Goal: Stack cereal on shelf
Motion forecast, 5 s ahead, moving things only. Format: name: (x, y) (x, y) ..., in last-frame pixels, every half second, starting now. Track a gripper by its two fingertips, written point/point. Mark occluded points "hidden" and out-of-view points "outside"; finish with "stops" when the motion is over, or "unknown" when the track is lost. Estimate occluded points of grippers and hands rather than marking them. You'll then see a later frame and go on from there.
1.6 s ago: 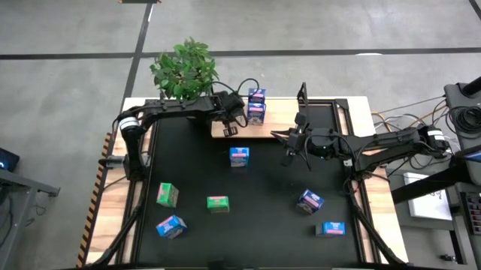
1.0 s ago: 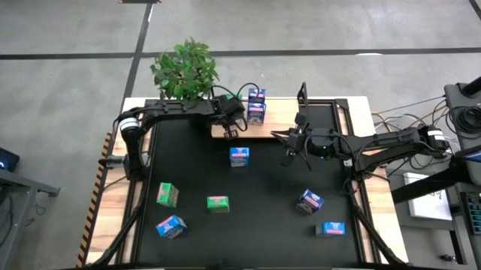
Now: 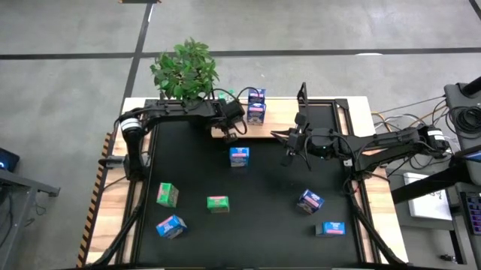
left gripper: (231, 112)/(226, 99) (228, 105)/(221, 93) (228, 105)/(218, 93) (228, 106)/(218, 94) (232, 112)/(218, 100) (223, 112)/(207, 99) (213, 112)/(196, 99) (205, 112)/(188, 98) (205, 113)/(188, 99) (206, 115)/(188, 100) (208, 116)/(191, 101)
right gripper: (271, 133)/(271, 131) (271, 133)/(271, 131) (271, 133)/(271, 131) (271, 133)/(271, 131) (264, 127)/(264, 125) (249, 118)/(250, 113) (235, 108)/(236, 102) (224, 101)/(225, 92) (225, 101)/(226, 92) (227, 101)/(227, 92) (231, 101)/(231, 92)

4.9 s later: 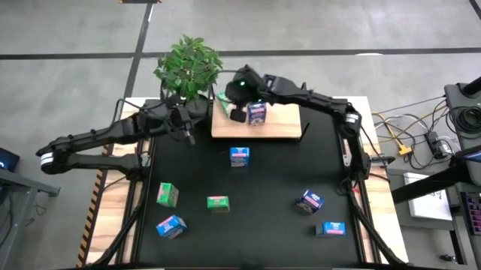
green cereal box: (228, 104) (230, 104) (231, 103) (231, 103) (232, 104) (236, 105) (239, 106) (239, 110) (239, 115) (238, 117) (237, 120)
left gripper: (206, 116)/(188, 100) (217, 118)/(203, 104) (227, 118)/(215, 106) (233, 114)/(220, 105) (235, 112)/(222, 103) (236, 113)/(226, 103) (237, 114)/(229, 103) (238, 118)/(232, 106) (238, 123)/(234, 111) (237, 126)/(233, 114) (236, 128)/(232, 116)
right gripper: (228, 101)/(228, 92) (242, 102)/(242, 94) (252, 104)/(252, 97) (255, 105)/(254, 99) stops

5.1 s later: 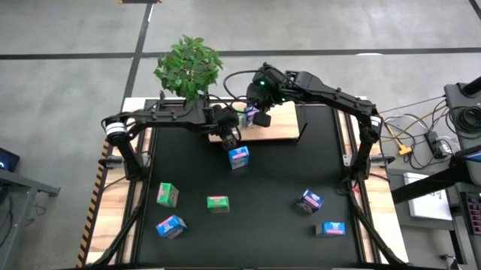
green cereal box: (237, 120) (236, 122) (236, 125) (236, 135) (235, 143) stops
left gripper: (236, 128)/(232, 116) (237, 130)/(232, 118) (238, 134)/(230, 122) (236, 144)/(228, 131) (232, 150)/(223, 136) (227, 151)/(217, 135) (222, 151)/(211, 135) (222, 157)/(210, 139) (228, 158)/(219, 142) (229, 161)/(225, 144) (229, 161)/(225, 144)
right gripper: (253, 107)/(253, 101) (253, 108)/(252, 102) (253, 109)/(252, 103) (252, 108)/(252, 102) (249, 114)/(249, 108) (244, 125)/(244, 118) (240, 136)/(240, 128) (240, 140)/(239, 131) (242, 143)/(240, 133) (242, 146)/(240, 135) (238, 146)/(238, 134)

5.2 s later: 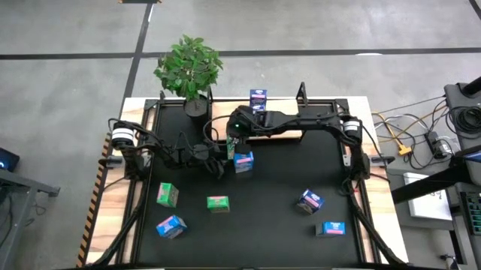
green cereal box: (235, 146) (235, 146) (236, 147) (237, 150) (236, 153) (235, 157) (234, 159) (231, 160) (229, 161) stops
left gripper: (229, 161)/(225, 144) (229, 161)/(225, 144) (229, 162)/(226, 144) (229, 162)/(226, 145) (227, 163)/(224, 145) (225, 164)/(222, 145) (222, 163)/(220, 144) (219, 162)/(216, 142) (215, 160)/(213, 141) stops
right gripper: (237, 146)/(237, 134) (236, 146)/(236, 134) (237, 146)/(237, 135) (238, 150)/(237, 138) (238, 153)/(235, 142) (238, 157)/(234, 145) (237, 160)/(232, 148) (234, 162)/(230, 150) (231, 164)/(227, 152) stops

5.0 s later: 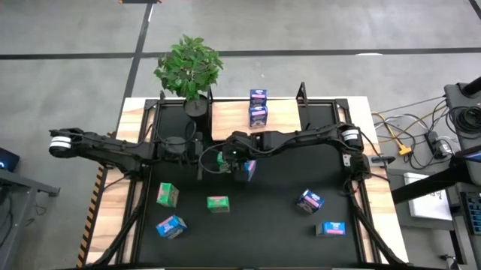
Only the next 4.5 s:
green cereal box: (227, 161) (227, 161) (225, 154) (226, 131) (227, 112) (228, 109) stops
right gripper: (228, 165)/(225, 153) (228, 165)/(225, 153) (226, 156)/(223, 145) (227, 133)/(225, 122) (228, 114)/(227, 103) (229, 111)/(227, 100) (229, 110)/(228, 99) (229, 109)/(228, 97) (230, 106)/(228, 94) (231, 104)/(229, 92)

